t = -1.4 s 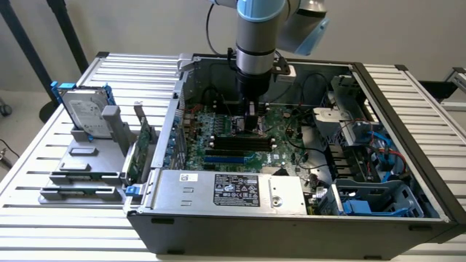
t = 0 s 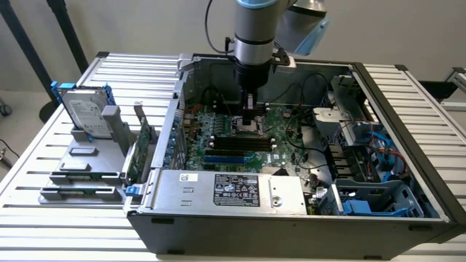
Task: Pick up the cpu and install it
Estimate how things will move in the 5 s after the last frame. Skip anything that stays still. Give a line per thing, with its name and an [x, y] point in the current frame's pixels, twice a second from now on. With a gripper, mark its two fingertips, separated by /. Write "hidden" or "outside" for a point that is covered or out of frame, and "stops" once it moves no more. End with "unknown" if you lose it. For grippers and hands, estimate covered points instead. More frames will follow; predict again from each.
gripper: [247, 125]/[246, 114] [243, 122]/[243, 117] [236, 119]/[236, 119] [230, 119]/[230, 118] [226, 118]/[226, 118] [226, 118]/[226, 118] [226, 118]/[226, 118] [226, 118]/[226, 118] [233, 119]/[233, 119] [242, 118]/[242, 118] [251, 116]/[251, 116]

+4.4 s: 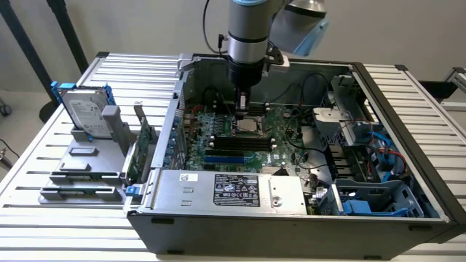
gripper: [240, 118]/[240, 118] [249, 117]/[249, 117] [259, 113]/[259, 113] [268, 110]/[268, 110] [276, 110]/[276, 110] [282, 110]/[282, 110] [286, 110]/[286, 110] [287, 110]/[287, 110] [289, 112]/[289, 111] [289, 114]/[289, 113] [289, 116]/[289, 116]

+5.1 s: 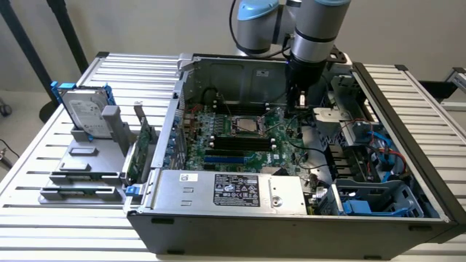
metal CPU socket load plate: [272, 119] [271, 118] [268, 116] [266, 115] [263, 114] [259, 116] [255, 119] [251, 121] [248, 122] stops
gripper: [288, 116]/[288, 116] [286, 117]/[286, 116] [281, 116]/[281, 116] [277, 116]/[277, 116] [273, 115]/[273, 115] [268, 114]/[268, 114] [263, 113]/[263, 113] [256, 112]/[256, 112] [249, 112]/[249, 112] [240, 113]/[240, 113] [235, 117]/[235, 117]

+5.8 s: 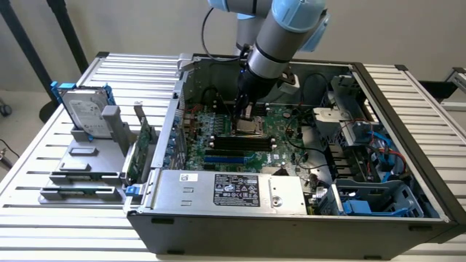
gripper: [234, 121]/[234, 121] [233, 123]/[233, 123] [233, 124]/[233, 124] [233, 124]/[233, 124] [233, 124]/[233, 123] [231, 121]/[231, 121] [226, 119]/[226, 119] [221, 118]/[221, 118] stops

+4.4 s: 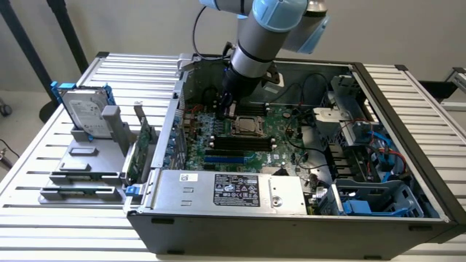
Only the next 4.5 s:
gripper: [220, 118]/[220, 118] [220, 118]/[220, 118] [219, 118]/[219, 118] [218, 118]/[218, 118] [218, 118]/[218, 117] [218, 117]/[218, 117] [219, 116]/[219, 116] [220, 114]/[220, 114] [220, 111]/[220, 110] [217, 109]/[217, 108]

